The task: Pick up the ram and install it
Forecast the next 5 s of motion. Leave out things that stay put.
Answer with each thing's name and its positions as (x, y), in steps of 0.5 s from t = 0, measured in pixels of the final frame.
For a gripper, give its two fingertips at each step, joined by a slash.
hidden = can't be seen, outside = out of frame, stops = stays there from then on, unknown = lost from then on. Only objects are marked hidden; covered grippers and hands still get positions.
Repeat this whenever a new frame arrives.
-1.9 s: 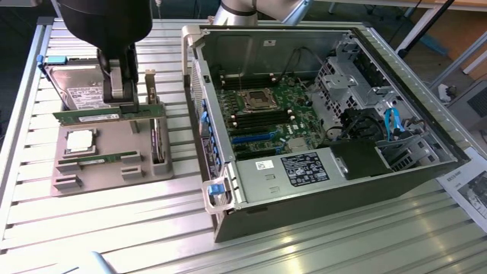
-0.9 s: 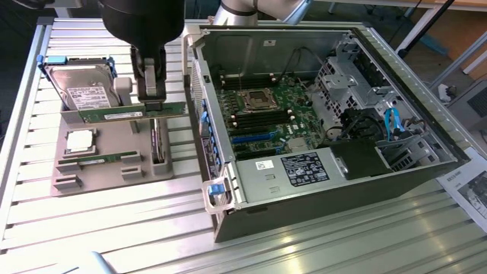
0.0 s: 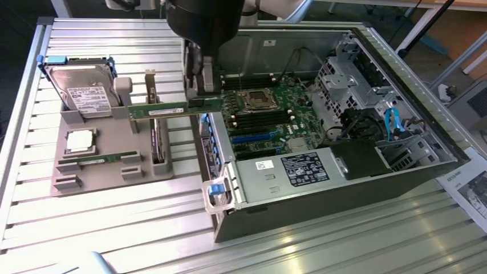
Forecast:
green RAM stick: (176, 110) (192, 108) (206, 106) (220, 105) (236, 103) (252, 102) (264, 101) (277, 100) (289, 99) (302, 98) (302, 98)
gripper: (160, 122)/(159, 123) (173, 122)/(173, 123) (188, 123)/(188, 124) (200, 123)/(200, 124) (219, 124)/(219, 125) (237, 124)/(237, 125) (251, 125)/(251, 126) (264, 125)/(264, 126) (279, 126)/(279, 126) (291, 126)/(291, 127) (295, 126)/(295, 127)

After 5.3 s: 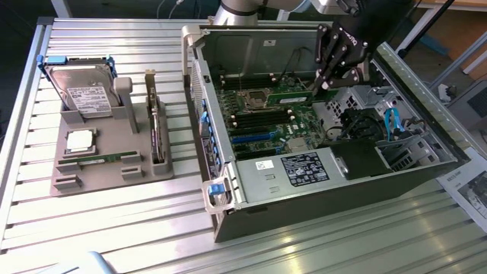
green RAM stick: (302, 97) (301, 96) (300, 94) (298, 92) (296, 89) (293, 85) (291, 81) (288, 76) stops
gripper: (295, 126)/(295, 127) (295, 124)/(295, 125) (294, 123)/(294, 124) (293, 121)/(293, 121) (292, 118)/(292, 119) (291, 114)/(291, 114) (290, 110)/(290, 111) (288, 106)/(289, 107) stops

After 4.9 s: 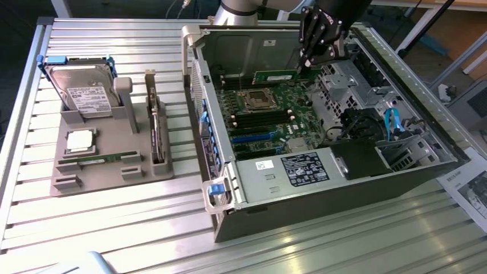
green RAM stick: (287, 75) (287, 75) (286, 75) (286, 75) (285, 75) (285, 76) (284, 78) (281, 82) (279, 86) (277, 89) (276, 91)
gripper: (288, 104)/(288, 105) (288, 104)/(288, 105) (287, 104)/(287, 104) (287, 104)/(287, 105) (287, 104)/(287, 105) (287, 104)/(287, 105) (286, 107)/(286, 108) (285, 111)/(285, 112) (284, 116)/(284, 117) (282, 120)/(282, 121) (281, 122)/(281, 122)

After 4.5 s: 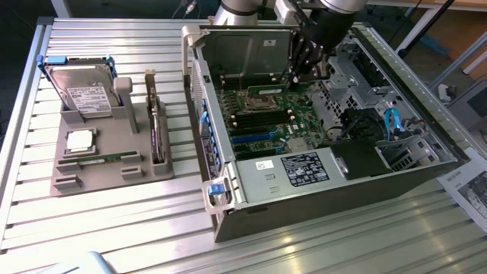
green RAM stick: (277, 89) (276, 91) (274, 94) (273, 96) (272, 99) (270, 102) (269, 104) (268, 106) (267, 108) stops
gripper: (282, 120)/(282, 121) (281, 122)/(281, 122) (280, 125)/(280, 125) (279, 128)/(280, 128) (279, 130)/(279, 131) (277, 133)/(277, 134) (276, 137)/(276, 137) (275, 141)/(275, 141) (274, 142)/(274, 143) stops

